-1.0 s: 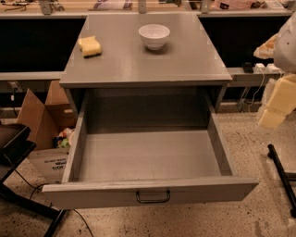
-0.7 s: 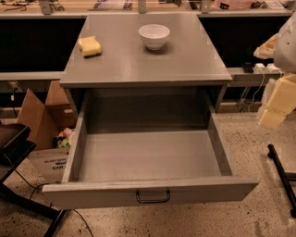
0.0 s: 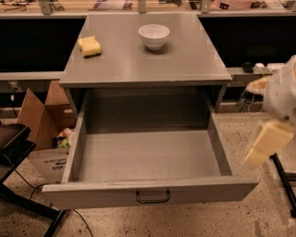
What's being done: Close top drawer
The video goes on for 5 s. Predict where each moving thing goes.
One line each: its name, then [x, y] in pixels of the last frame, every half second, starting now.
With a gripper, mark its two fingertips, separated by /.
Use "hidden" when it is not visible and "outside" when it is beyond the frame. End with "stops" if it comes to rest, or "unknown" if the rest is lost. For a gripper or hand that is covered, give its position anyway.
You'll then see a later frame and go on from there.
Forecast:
grey top drawer: [149, 144] [149, 144] [149, 144] [149, 144] [149, 144] [149, 144] [149, 144] [149, 144] [149, 141] [148, 137] [148, 130]
robot gripper with yellow fingers: [247, 88]/[247, 165] [230, 128]/[222, 197] [210, 180]/[203, 218] [207, 223]/[205, 235] [203, 235]/[203, 235] [190, 231]/[190, 234] [180, 217]/[179, 222] [171, 204]/[170, 210] [162, 197]/[161, 203] [162, 192]/[161, 198] [164, 182]/[163, 187]

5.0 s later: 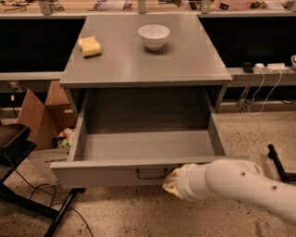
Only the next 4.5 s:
grey top drawer: [148, 130] [147, 120] [146, 109] [146, 101] [145, 97] [145, 93] [145, 91] stops
robot gripper with yellow fingers: [164, 182]/[163, 187] [164, 163]/[163, 167] [164, 144]/[163, 147] [164, 129]/[163, 132] [164, 123]/[163, 127] [164, 118]/[163, 121] [164, 114]/[161, 122] [172, 98]/[162, 136] [174, 92]/[162, 141] [173, 105]/[168, 132]

